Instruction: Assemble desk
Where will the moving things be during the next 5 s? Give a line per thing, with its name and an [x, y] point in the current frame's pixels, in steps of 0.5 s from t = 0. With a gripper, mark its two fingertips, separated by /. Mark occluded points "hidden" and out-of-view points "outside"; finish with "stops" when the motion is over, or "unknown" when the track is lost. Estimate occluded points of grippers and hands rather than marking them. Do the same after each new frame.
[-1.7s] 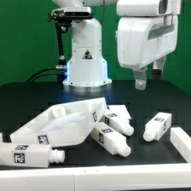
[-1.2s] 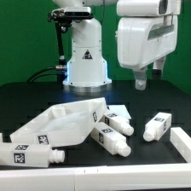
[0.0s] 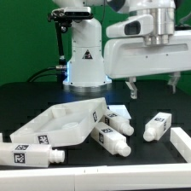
white desk leg: [158, 126] [159, 127] [160, 127] [160, 127] [159, 114] [160, 103] [170, 106] [170, 111] [169, 113] stops
gripper: [140, 97]/[167, 93] [146, 99]/[177, 96] [154, 115]/[182, 117] [163, 119]/[182, 120] [160, 113]/[172, 113] [157, 97]/[168, 97] [163, 102]/[174, 101] [161, 104]/[172, 103] [157, 108]/[173, 106] [142, 96]/[166, 92] [134, 101]/[156, 96]

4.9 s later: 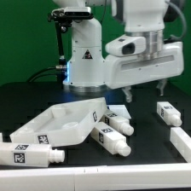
white desk leg: [117, 122] [117, 122] [117, 122] [117, 122] [118, 122] [125, 120] [132, 117] [136, 116] [143, 114] stops
white desk top: [61, 123] [61, 123] [61, 123] [61, 123] [61, 123] [59, 123] [57, 124] stops
gripper: [140, 97]/[164, 93] [134, 101]/[154, 95] [118, 113]/[139, 105] [112, 124]/[133, 117] [114, 124]/[129, 119] [119, 122]/[129, 119] [128, 119]/[139, 117] [135, 117]/[146, 115] [142, 115]/[153, 113] [127, 109]/[152, 104] [124, 110]/[149, 103]

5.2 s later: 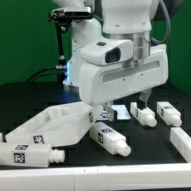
white desk leg: [110, 138] [110, 138] [110, 138] [110, 135] [113, 127] [115, 120] [114, 113] [110, 113] stops
white desk top: [57, 124] [57, 124] [55, 124] [52, 126] [50, 128] [51, 130] [51, 130] [51, 130] [50, 130] stops
gripper: [115, 118]/[139, 109] [115, 125]/[138, 115] [99, 145]/[123, 135] [104, 143]/[115, 139] [111, 126]/[123, 123] [108, 122]/[120, 120] [109, 115]/[120, 113] [105, 114]/[116, 113] [100, 115]/[121, 113] [87, 102]/[114, 98] [78, 101]/[105, 99]

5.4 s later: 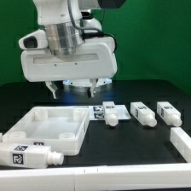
white desk top: [49, 130] [49, 130] [49, 130] [49, 130] [49, 130] [50, 128] [56, 121] [80, 121] [110, 134] [129, 139] [130, 143]
gripper: [60, 97]/[87, 96] [28, 109]/[57, 108] [25, 111]/[55, 110] [6, 124]/[34, 123] [14, 125]/[32, 125] [22, 125]/[24, 125] [28, 112]/[30, 112] [75, 104]/[76, 104] [93, 108]/[94, 109] [122, 117]/[123, 118] [128, 121]/[128, 122]

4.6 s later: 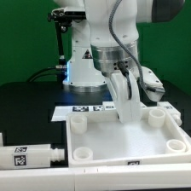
white desk leg: [169, 113] [169, 113] [169, 113] [169, 113] [169, 113] [169, 113] [169, 113] [169, 113] [169, 113] [169, 113] [173, 109]
white desk top: [129, 139] [130, 144] [131, 148] stops
gripper: [122, 117]/[123, 118] [128, 125]/[128, 126] [127, 134]/[128, 136] [126, 124]/[132, 139] [131, 104]/[149, 117] [140, 103]/[170, 109] [141, 102]/[172, 102] [164, 105]/[188, 102] [163, 108]/[187, 106] [160, 116]/[183, 114] [166, 115]/[176, 115]

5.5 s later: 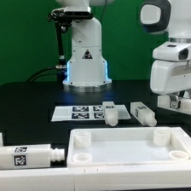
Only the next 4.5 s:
white desk leg: [177, 105] [176, 104] [177, 103] [177, 104] [175, 107] [173, 110] [174, 115] stops
gripper: [179, 107]/[185, 105] [182, 104]/[181, 102] [184, 105]/[178, 102] [187, 105]/[177, 103] [185, 109]/[173, 106] [179, 112]/[168, 109] [181, 116]/[170, 112] [185, 112]/[163, 104] [184, 106]/[159, 95] [181, 108]/[159, 97]

